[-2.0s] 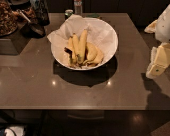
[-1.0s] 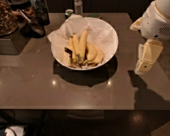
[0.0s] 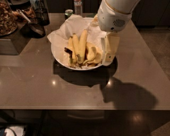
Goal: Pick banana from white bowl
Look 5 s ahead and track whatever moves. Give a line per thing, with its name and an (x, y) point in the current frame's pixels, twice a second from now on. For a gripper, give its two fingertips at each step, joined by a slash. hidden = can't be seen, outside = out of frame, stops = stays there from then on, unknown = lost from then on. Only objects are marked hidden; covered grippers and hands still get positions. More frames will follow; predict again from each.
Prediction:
robot gripper: (105, 64)/(91, 25) (97, 62)/(83, 24) (97, 62)/(83, 24) (96, 58)/(82, 22) (95, 47)/(80, 16) (93, 43)/(79, 13) (91, 47)/(77, 17) (91, 48)/(80, 19) (91, 50)/(83, 20) (88, 49)/(83, 20) (81, 48)/(84, 20)

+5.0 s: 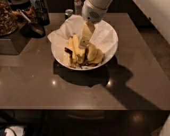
yellow banana: (82, 47) (82, 47) (82, 47) (82, 47) (82, 47) (82, 47) (82, 47) (82, 47) (82, 47) (84, 47) (84, 44)
robot gripper: (81, 48)/(84, 20) (72, 44)/(86, 20) (66, 42)/(88, 20) (66, 43)/(90, 25) (66, 46)/(93, 32) (66, 45)/(94, 35) (68, 43)/(95, 35) (71, 43)/(92, 37) (78, 42)/(87, 39) (81, 38)/(89, 35) (83, 30)/(92, 27)

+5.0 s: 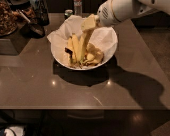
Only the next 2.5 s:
yellow banana: (84, 44) (81, 31) (82, 25) (83, 25) (83, 30) (82, 42)
robot gripper: (83, 30)/(92, 27) (83, 13)/(92, 12) (84, 4)/(93, 4) (84, 2)/(93, 2) (83, 6)/(92, 6) (85, 19)/(93, 19)

